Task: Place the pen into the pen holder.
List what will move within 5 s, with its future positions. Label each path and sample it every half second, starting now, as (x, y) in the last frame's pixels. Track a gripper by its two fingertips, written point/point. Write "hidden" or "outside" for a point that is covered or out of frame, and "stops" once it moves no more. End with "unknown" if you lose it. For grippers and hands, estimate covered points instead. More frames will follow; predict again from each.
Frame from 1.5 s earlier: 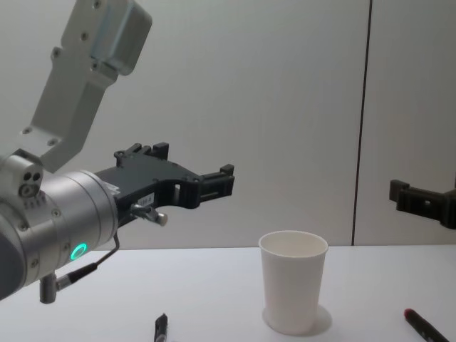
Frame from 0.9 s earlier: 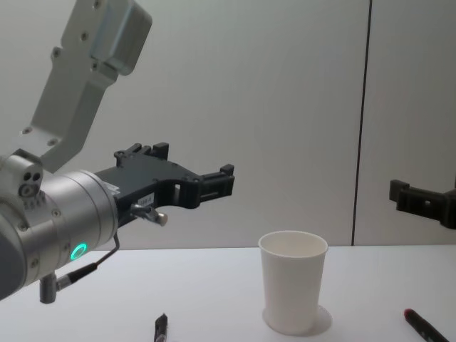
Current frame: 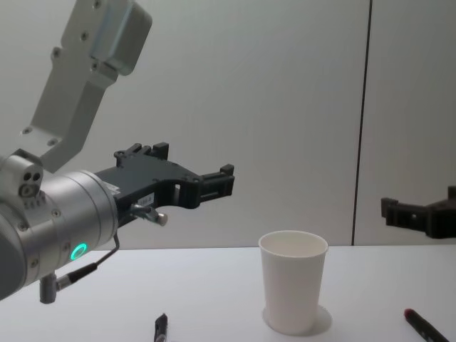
black marker with red ends: (430, 331) (430, 331) (430, 331) (430, 331) (430, 331) (430, 331) (430, 331) (430, 331) (430, 331) (432, 318) (428, 284)
right gripper: (385, 204)/(452, 192) (398, 231)/(454, 221) (411, 258)/(455, 250) (413, 280)/(455, 275) (408, 298)/(455, 297) (401, 312)/(455, 316) (399, 318)/(452, 324) (408, 320)/(438, 322) (415, 320)/(428, 318) (412, 301)/(423, 296) (403, 260)/(415, 255)

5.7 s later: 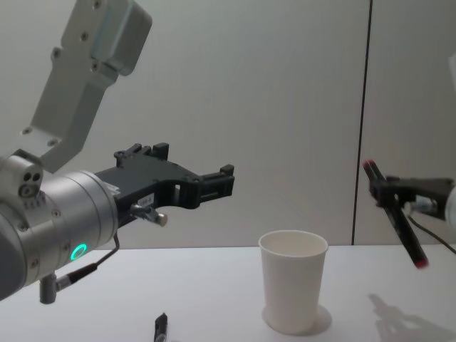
black marker with red ends: (395, 214) (342, 165) (304, 157) (283, 166) (283, 185) (284, 223) (286, 258) (288, 265) stops
right gripper: (373, 188)/(387, 183) (326, 139)/(339, 134) (290, 130)/(303, 126) (269, 139)/(283, 134) (268, 158)/(282, 153) (265, 175)/(283, 170) (258, 189)/(288, 181) (250, 192)/(297, 180) (261, 174)/(314, 164) (292, 152)/(346, 146) (344, 163)/(400, 154)

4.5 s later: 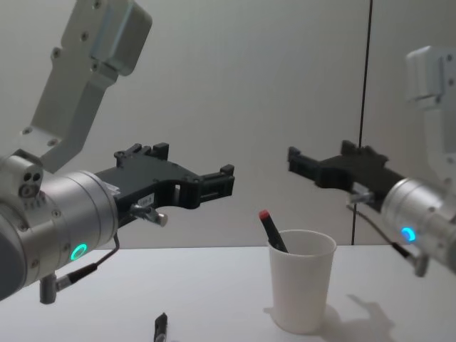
left gripper: (163, 148)/(229, 170) (163, 148)/(229, 170) (163, 148)/(229, 170) (164, 148)/(229, 170) (164, 149)/(229, 171) (156, 173)/(221, 195) (143, 209)/(208, 228) (118, 269)/(185, 281) (116, 295)/(180, 306) (114, 317)/(175, 328) (113, 335)/(175, 338)
right gripper: (292, 152)/(346, 146) (344, 163)/(400, 154) (385, 178)/(436, 167) (410, 200)/(445, 190) (436, 221)/(454, 213) (443, 228)/(455, 219) stops

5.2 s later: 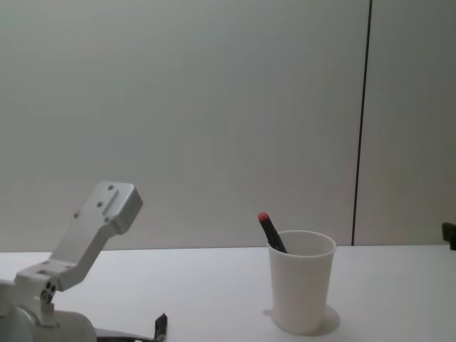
black and clear ballpoint pen: (160, 333) (160, 333) (160, 333) (162, 333) (168, 336) (151, 329) (133, 293) (144, 238) (181, 198) (231, 169) (285, 174)
left gripper: (113, 341)/(175, 341) (118, 341)/(178, 341) (124, 341)/(180, 341) (137, 341)/(167, 341) (145, 341)/(157, 341) (131, 341)/(141, 341) (114, 305)/(125, 311) (124, 248)/(136, 255) (159, 207)/(170, 215) (205, 177)/(216, 188) (254, 182)/(264, 194)

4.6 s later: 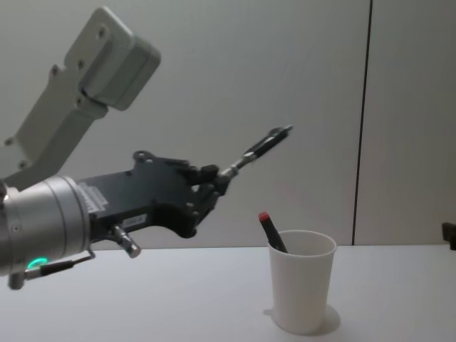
black and clear ballpoint pen: (241, 163) (296, 177) (351, 191) (364, 198) (369, 199) stops
left gripper: (214, 171)/(225, 182) (264, 185)/(274, 197) (314, 198)/(323, 212) (329, 206)/(338, 220) (334, 208)/(344, 221) stops
right gripper: (445, 229)/(455, 221) (445, 229)/(455, 221) (445, 229)/(455, 221) (445, 229)/(455, 221) (446, 228)/(455, 220) (447, 225)/(455, 219) outside outside outside (415, 196)/(441, 224) (400, 185)/(429, 218)

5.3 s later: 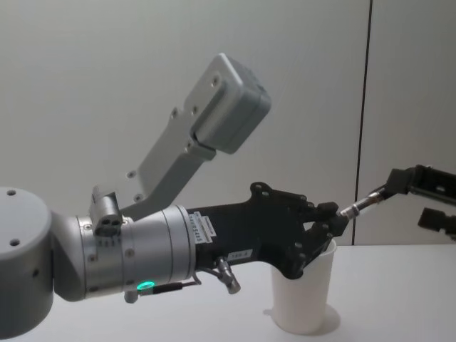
black and clear ballpoint pen: (370, 200) (370, 200) (370, 200) (370, 200) (370, 200) (366, 194) (364, 187) (365, 177) (367, 166) (355, 152) (331, 161)
left gripper: (336, 208)/(346, 222) (336, 208)/(346, 222) (336, 208)/(346, 222) (336, 208)/(346, 222) (336, 208)/(346, 222) (335, 207)/(345, 220) (333, 202)/(354, 228) (328, 196)/(361, 236) (323, 190)/(366, 243) (321, 187)/(368, 247) (321, 187)/(368, 247)
right gripper: (390, 181)/(421, 219) (377, 185)/(412, 229) (373, 177)/(407, 227) (373, 172)/(405, 226) (373, 172)/(396, 212) (386, 167)/(393, 180) (393, 156)/(399, 167) (393, 142)/(398, 153) (392, 127)/(396, 138) (376, 109)/(379, 122) (345, 120)/(348, 132)

